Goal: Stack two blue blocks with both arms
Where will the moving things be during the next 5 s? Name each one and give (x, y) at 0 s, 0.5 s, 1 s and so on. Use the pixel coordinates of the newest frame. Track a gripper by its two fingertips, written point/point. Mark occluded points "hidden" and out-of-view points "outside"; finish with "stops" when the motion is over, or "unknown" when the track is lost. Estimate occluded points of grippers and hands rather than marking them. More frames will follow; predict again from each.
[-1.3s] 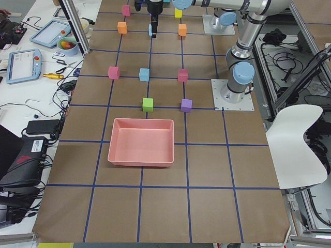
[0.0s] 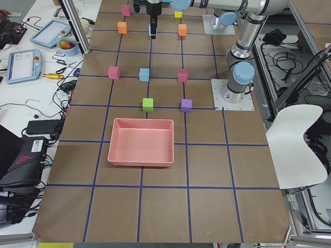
light blue block: (144, 75) (144, 75) (144, 75) (144, 75) (144, 75) (144, 75) (143, 72) (142, 70) (148, 62) (154, 54) (159, 50)
light blue block: (153, 30) hidden hidden hidden hidden hidden hidden (170, 52) stops
left gripper: (154, 39)/(154, 33) (144, 51)/(145, 44) (138, 61)/(139, 55) (141, 68)/(141, 62) (143, 74)/(143, 68) (144, 79)/(144, 73) (143, 76)/(143, 70) (142, 73)/(142, 68) (147, 65)/(148, 60) (154, 57)/(154, 52) (159, 53)/(159, 48)
right gripper: (155, 22)/(155, 17) (152, 22)/(152, 17) (151, 24)/(151, 18) (151, 29)/(151, 24) (154, 35)/(154, 30) (158, 41)/(158, 36) (163, 47)/(163, 42) (169, 53)/(169, 48) (167, 43)/(167, 38) (164, 32)/(164, 26) (164, 29)/(164, 23)

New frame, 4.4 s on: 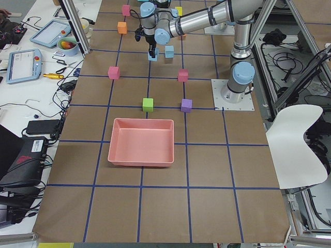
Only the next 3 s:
light blue block: (153, 54) (158, 51) (163, 47) (168, 44) stops
left gripper: (153, 57)/(153, 52) (158, 54)/(158, 49) (164, 50)/(163, 45) (168, 47)/(168, 42) (169, 49)/(169, 43) (162, 46)/(162, 40) (153, 43)/(153, 36)
right gripper: (164, 32)/(164, 26) (164, 29)/(164, 23) (163, 26)/(163, 20) (163, 23)/(163, 18) stops

